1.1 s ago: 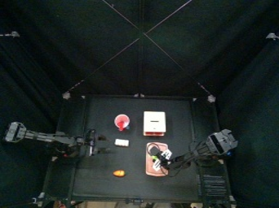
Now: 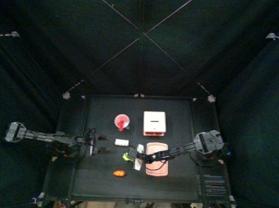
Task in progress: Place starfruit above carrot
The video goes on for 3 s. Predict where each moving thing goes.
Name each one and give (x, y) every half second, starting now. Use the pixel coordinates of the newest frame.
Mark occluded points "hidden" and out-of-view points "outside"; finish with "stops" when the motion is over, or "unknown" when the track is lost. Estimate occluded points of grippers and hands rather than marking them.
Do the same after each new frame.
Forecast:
green starfruit: (127, 157) (122, 159) (121, 158) stops
robot's right gripper: (129, 157) (123, 160) (121, 160) (121, 157) (121, 157) (120, 157) (119, 159)

